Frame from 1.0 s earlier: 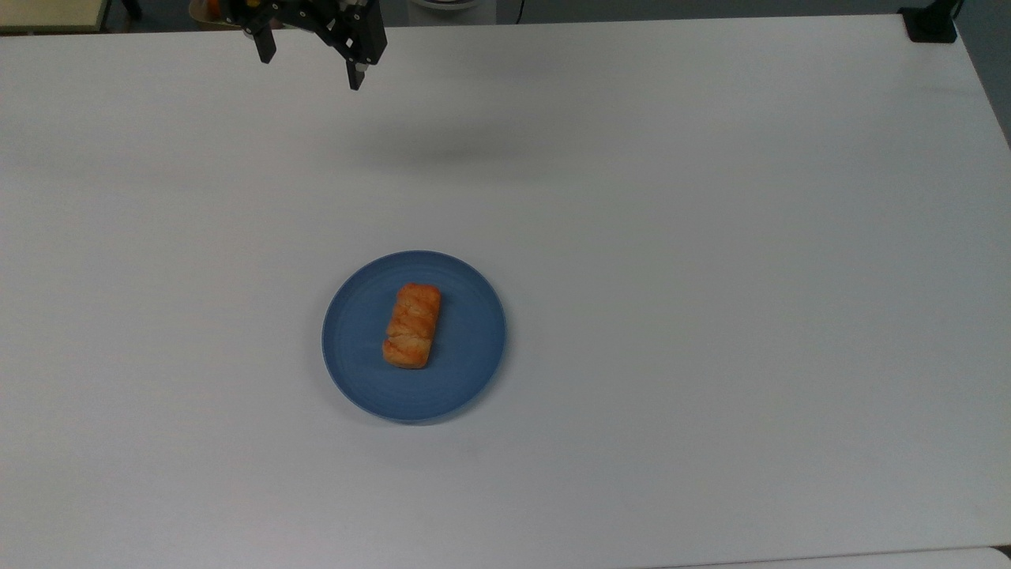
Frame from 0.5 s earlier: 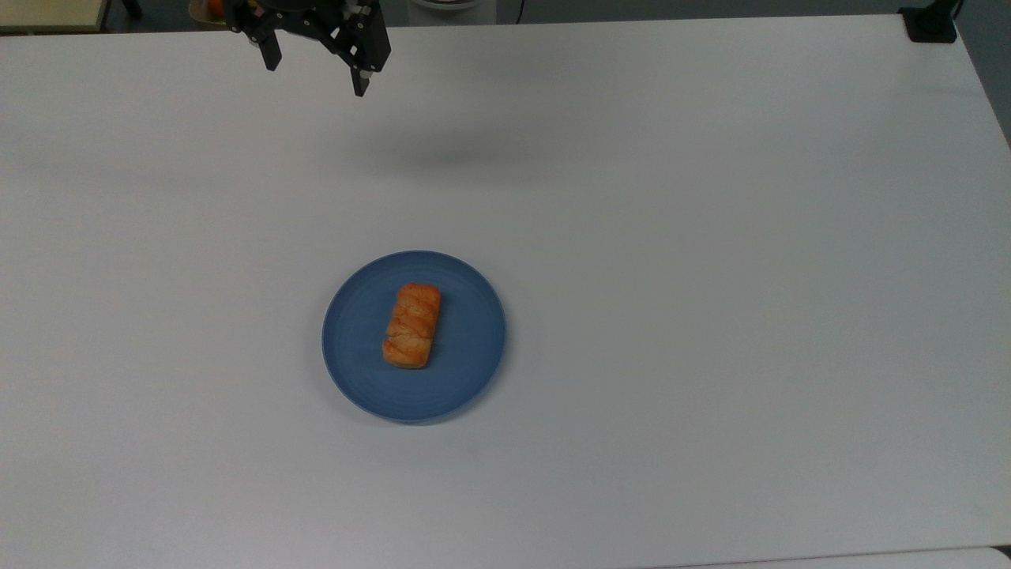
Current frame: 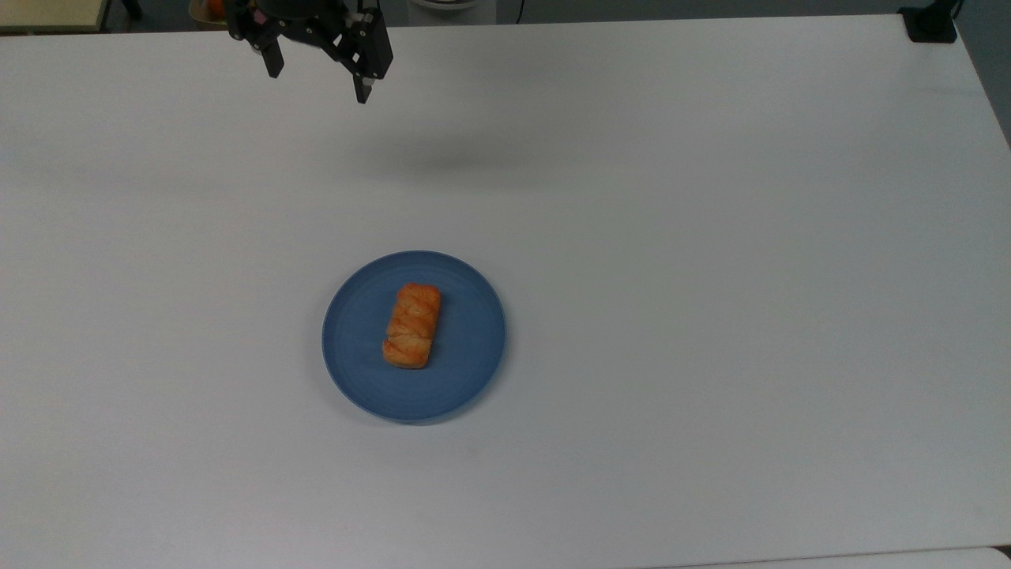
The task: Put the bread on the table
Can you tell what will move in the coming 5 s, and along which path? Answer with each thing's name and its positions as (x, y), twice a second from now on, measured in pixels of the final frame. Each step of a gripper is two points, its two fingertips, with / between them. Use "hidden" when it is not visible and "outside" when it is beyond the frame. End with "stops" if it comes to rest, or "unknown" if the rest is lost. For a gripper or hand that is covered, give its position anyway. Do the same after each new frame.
golden bread roll: (412, 326) (412, 326) (412, 326) (412, 326) (417, 333) (403, 325) (336, 293) (211, 257) (125, 258) (85, 286) (83, 319)
gripper: (280, 75)/(360, 97) (319, 176)/(394, 196) (350, 269)/(420, 290) (376, 302)/(442, 321) (408, 324)/(432, 330) (404, 326)/(413, 328) (358, 273)/(366, 275) (197, 238)/(206, 240) (107, 235)/(116, 237) (69, 268)/(77, 270) (87, 310)/(95, 312)

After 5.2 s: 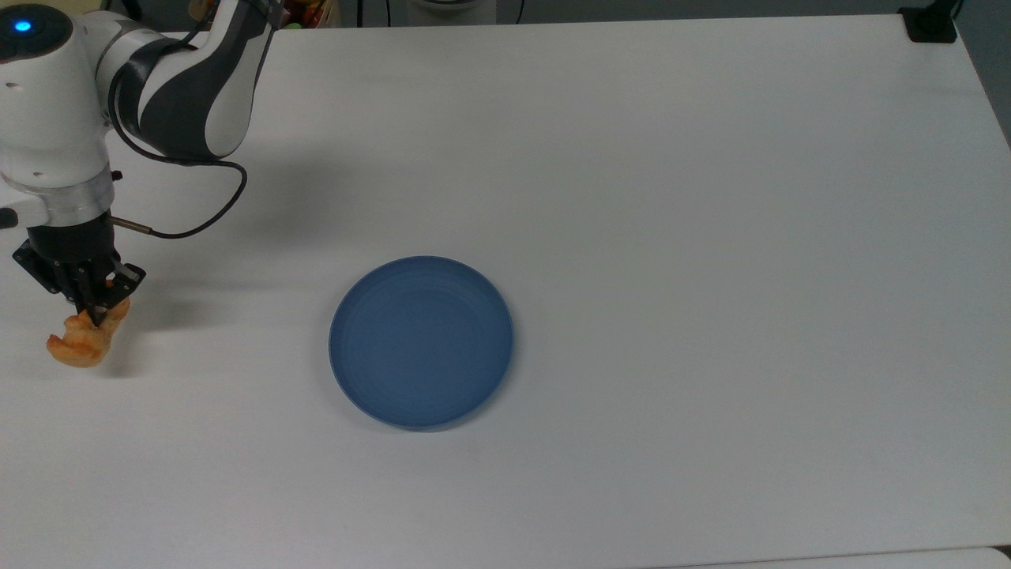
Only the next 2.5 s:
golden bread roll: (88, 330) (108, 349) (127, 359) stops
gripper: (90, 318)/(97, 319) (97, 334)/(125, 342) (73, 328)/(142, 352) (60, 324)/(131, 350) (90, 229)/(165, 257) (200, 91)/(280, 110)

